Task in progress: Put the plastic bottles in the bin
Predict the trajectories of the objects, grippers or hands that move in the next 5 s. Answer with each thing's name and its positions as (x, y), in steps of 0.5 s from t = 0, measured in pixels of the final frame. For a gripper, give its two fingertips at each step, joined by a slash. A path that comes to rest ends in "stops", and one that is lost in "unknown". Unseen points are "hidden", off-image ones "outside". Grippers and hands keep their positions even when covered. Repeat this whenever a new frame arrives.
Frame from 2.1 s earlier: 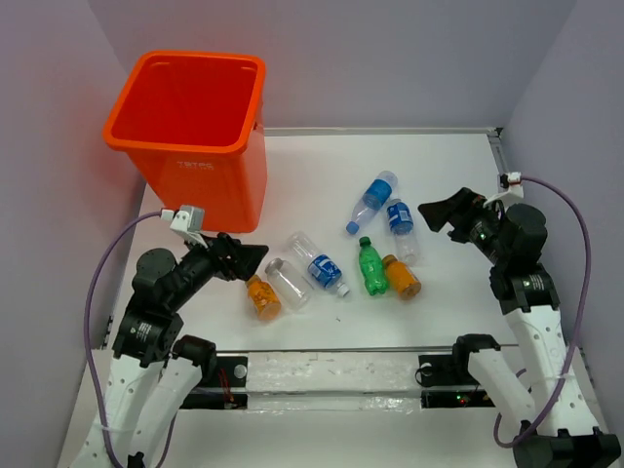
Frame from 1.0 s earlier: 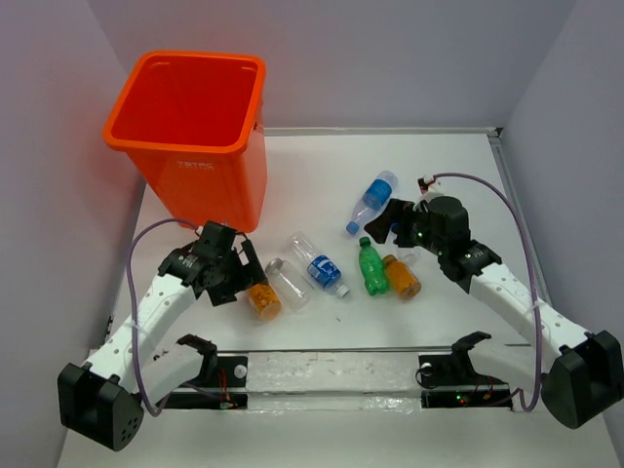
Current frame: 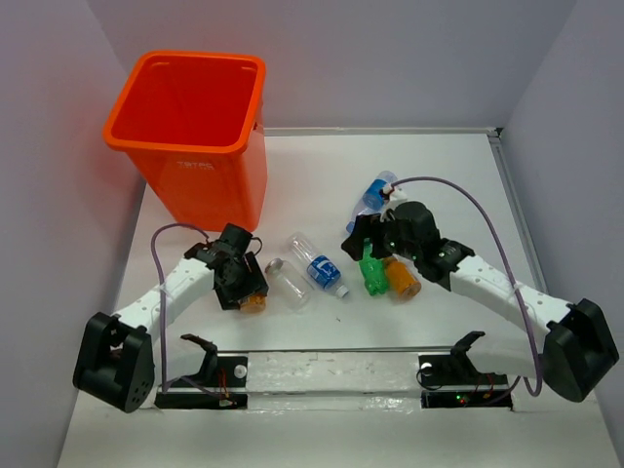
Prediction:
orange juice bottle: (251, 292) (238, 216) (197, 114) (167, 34) hidden hidden hidden hidden hidden hidden hidden
blue-label water bottle with white cap: (318, 264) (319, 264) (328, 263) (328, 256) (325, 205) (284, 114) (237, 73) (220, 109) hidden hidden hidden
clear bottle with silver cap: (289, 283) (289, 283) (289, 283) (289, 283) (289, 283) (289, 283) (289, 283) (289, 282) (292, 278) (288, 260) (293, 221)
robot's left gripper: (241, 305)/(265, 294) (231, 239)/(256, 228) (189, 139)/(216, 126) (162, 65)/(192, 48) (168, 82)/(206, 63) (225, 221)/(252, 219) (253, 282)/(271, 271) (273, 291)/(293, 279) (275, 286)/(299, 272) (280, 272)/(305, 262) (283, 215)/(310, 208)
robot's right gripper: (341, 246)/(366, 240) (311, 256)/(335, 244) (314, 261)/(336, 250) (316, 252)/(334, 243) (313, 205)/(334, 195) (267, 109)/(291, 98) (216, 61)/(240, 48) (200, 95)/(232, 72) (325, 134)/(359, 113) (386, 181)/(417, 185) (383, 187)/(412, 194)

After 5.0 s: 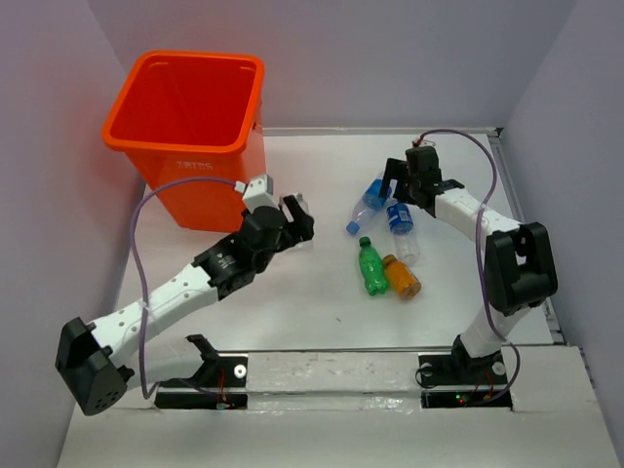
clear bottle with silver cap: (293, 222) (260, 109) (183, 60) (209, 135) hidden hidden hidden hidden hidden hidden hidden
water bottle with blue cap: (372, 201) (372, 201) (366, 200) (361, 192) (358, 122) (272, 62) (234, 98) (200, 139) (194, 147) stops
robot's left gripper: (283, 224)/(310, 217) (247, 114)/(281, 104) (168, 67)/(199, 49) (164, 76)/(198, 57) (230, 162)/(262, 160) (289, 268)/(312, 269) (314, 299)/(340, 300) (332, 277)/(360, 273) (349, 259)/(379, 254) (351, 254)/(379, 252) (351, 252)/(378, 250)
robot's right gripper: (383, 189)/(413, 195) (371, 180)/(398, 188) (361, 179)/(385, 187) (357, 175)/(374, 182) (360, 87)/(378, 93) (268, 22)/(289, 19) (217, 72)/(243, 62) (238, 109)/(269, 85) (379, 170)/(412, 166) (400, 206)/(432, 209) (392, 220)/(422, 221)

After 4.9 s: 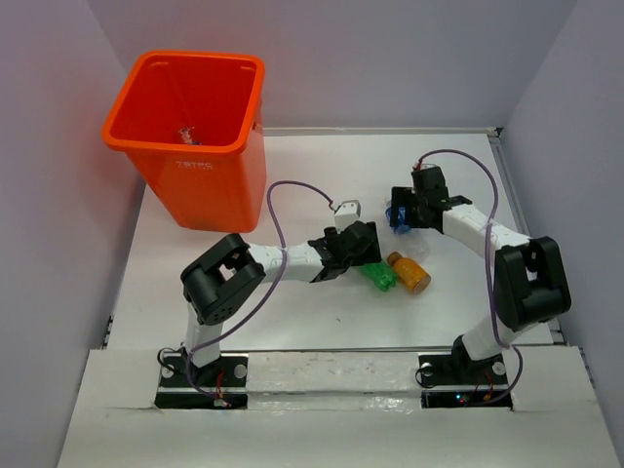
green soda bottle: (371, 268) (371, 270) (363, 271) (360, 270) (358, 269) (356, 269) (351, 230) (331, 153) hidden hidden (215, 162)
blue-label water bottle with white cap: (406, 228) (406, 228) (407, 226) (413, 206) (418, 192) (416, 198) (417, 195) (414, 192) (373, 183) (312, 138) (247, 74)
robot's left gripper: (350, 252)/(377, 250) (355, 253)/(379, 251) (350, 254)/(371, 251) (339, 241)/(346, 241) (314, 202)/(337, 199) (349, 246)/(376, 261) (344, 258)/(360, 268) (320, 151)/(346, 157) (169, 53)/(205, 36) (183, 130)/(219, 120) (227, 229)/(255, 232)
robot's right gripper: (394, 220)/(425, 221) (392, 222)/(415, 223) (395, 218)/(416, 220) (405, 196)/(427, 198) (406, 186)/(428, 188) (405, 191)/(426, 194) (405, 191)/(426, 193) (401, 187)/(420, 188) (371, 196)/(389, 192) (291, 132)/(310, 122) (224, 58)/(243, 49)

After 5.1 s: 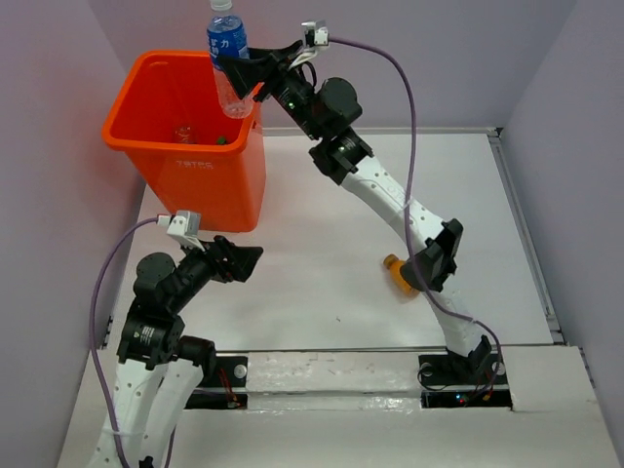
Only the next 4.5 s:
blue-label water bottle with white cap: (230, 58) (215, 154) hidden hidden hidden hidden hidden hidden hidden hidden
orange juice bottle: (406, 276) hidden (406, 276) (406, 276) (405, 268) (403, 248) hidden hidden hidden hidden
robot's left gripper: (235, 243)/(262, 247) (241, 247)/(267, 254) (244, 242)/(270, 250) (253, 243)/(277, 256) (252, 245)/(277, 258) (253, 245)/(277, 259) (255, 245)/(279, 258) (255, 244)/(279, 256) (247, 242)/(273, 251) (243, 240)/(269, 248)
robot's right gripper: (218, 55)/(237, 47) (192, 84)/(224, 69) (335, 137)/(370, 125) (387, 250)/(422, 246) (389, 280)/(419, 275) (353, 221)/(377, 216) (233, 89)/(261, 79) (197, 89)/(229, 73) (297, 144)/(328, 123) (443, 237)/(461, 227)

